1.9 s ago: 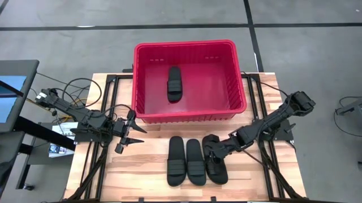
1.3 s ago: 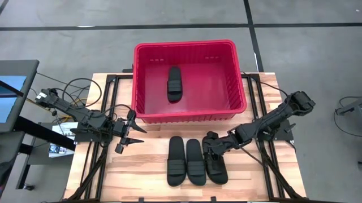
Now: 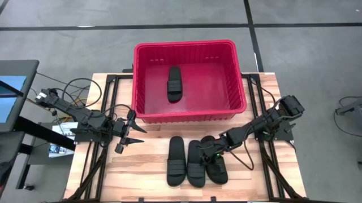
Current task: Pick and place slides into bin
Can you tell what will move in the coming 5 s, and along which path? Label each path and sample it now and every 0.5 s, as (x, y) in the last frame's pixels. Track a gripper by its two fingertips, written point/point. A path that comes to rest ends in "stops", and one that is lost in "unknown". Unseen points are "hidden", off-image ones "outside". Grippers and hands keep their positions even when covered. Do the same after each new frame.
black slide sandal: (196, 164) (196, 164) (196, 158) (197, 152) (197, 144) (198, 144) (199, 146) (200, 147) stops
robot's left gripper: (147, 133)/(144, 140) (147, 133)/(144, 140) (147, 132)/(145, 140) (147, 132)/(145, 140) (148, 124)/(146, 132) (170, 114)/(172, 122) (187, 115)/(188, 123) (190, 120)/(189, 127) (194, 119)/(194, 126) (197, 122)/(197, 129) (198, 123)/(198, 127)
robot's right gripper: (200, 166)/(200, 165) (200, 165)/(200, 165) (200, 165)/(200, 165) (202, 160)/(202, 160) (203, 150)/(203, 150) (205, 151)/(205, 151) (207, 156)/(207, 156) stops

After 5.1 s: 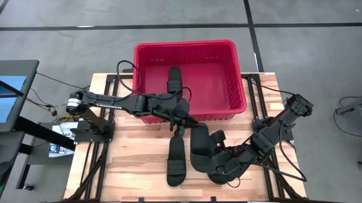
black slide sandal: (201, 148) (200, 148) (195, 149) (188, 131) (175, 108) (164, 87) (158, 74) (158, 81) stops
robot's left gripper: (198, 124)/(198, 126) (197, 124)/(197, 124) (197, 125)/(197, 125) (188, 109)/(188, 109) (172, 86)/(172, 86) (159, 60)/(159, 60) (155, 51)/(155, 51) (159, 59)/(159, 59) (158, 63)/(158, 63) stops
robot's right gripper: (208, 157)/(208, 157) (208, 157)/(208, 156) (211, 158)/(209, 151) (220, 146)/(219, 140) (225, 143)/(225, 137) (226, 141)/(228, 135) (225, 138)/(227, 133) (222, 133)/(224, 128) stops

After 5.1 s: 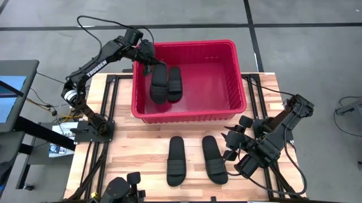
black slide sandal: (159, 83) (159, 83) (159, 86) (159, 86) (158, 85) (156, 85) (154, 87) stops
robot's left gripper: (159, 62)/(159, 62) (159, 62)/(159, 62) (159, 66)/(159, 66) (159, 66)/(159, 66) (158, 66)/(158, 66) (155, 65)/(155, 65) (154, 68)/(154, 68) (154, 68)/(154, 68) (153, 68)/(154, 69) stops

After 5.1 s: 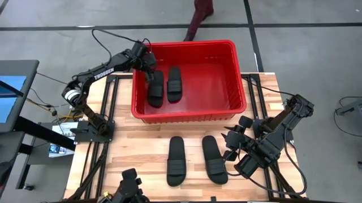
robot's left gripper: (153, 65)/(154, 69) (155, 46)/(158, 51) (142, 52)/(145, 59) (147, 77)/(149, 83) (143, 94)/(144, 100) (137, 99)/(137, 105) (139, 103)/(140, 109) (140, 107)/(140, 113) (139, 109)/(139, 115) (139, 111)/(139, 117) (139, 118)/(137, 124)
robot's right gripper: (222, 133)/(224, 128) (222, 133)/(224, 128) (220, 132)/(222, 126) (217, 133)/(220, 127) (213, 141)/(217, 135) (209, 153)/(213, 147) (207, 156)/(210, 152) (198, 154)/(201, 149) (211, 145)/(214, 140) (226, 167)/(228, 162) (222, 179)/(223, 174)

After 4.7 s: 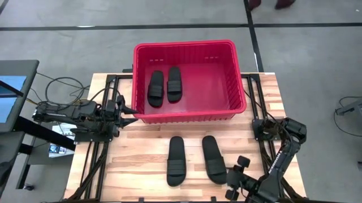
black slide sandal: (214, 160) (214, 160) (214, 160) (214, 160) (214, 160) (215, 160) (215, 160) (214, 161) (212, 165) (209, 160) (204, 128)
robot's left gripper: (139, 112)/(139, 119) (139, 129)/(136, 135) (137, 135)/(135, 141) (136, 134)/(134, 140) (136, 134)/(134, 140) (136, 134)/(134, 140) (136, 136)/(134, 141) (137, 138)/(135, 144) stops
robot's right gripper: (223, 173)/(225, 168) (223, 181)/(224, 176) (229, 188)/(231, 182) (228, 188)/(229, 183) (221, 186)/(222, 181) (221, 187)/(221, 182) (219, 184)/(219, 179) (220, 184)/(220, 183) (220, 187)/(220, 187) (221, 187)/(220, 187) (216, 164)/(216, 164)

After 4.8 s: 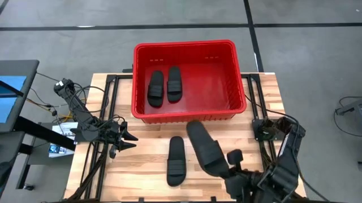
black slide sandal: (207, 149) (199, 98) (195, 76) (193, 73) (192, 73) (193, 77) (192, 77) (191, 79) (191, 81) stops
robot's right gripper: (220, 174)/(220, 174) (209, 127)/(209, 127) (203, 86)/(203, 86) (197, 84)/(197, 84) (195, 85)/(195, 85) (195, 88)/(195, 88) (194, 88)/(194, 88) (194, 88)/(194, 88) (193, 91)/(193, 91) stops

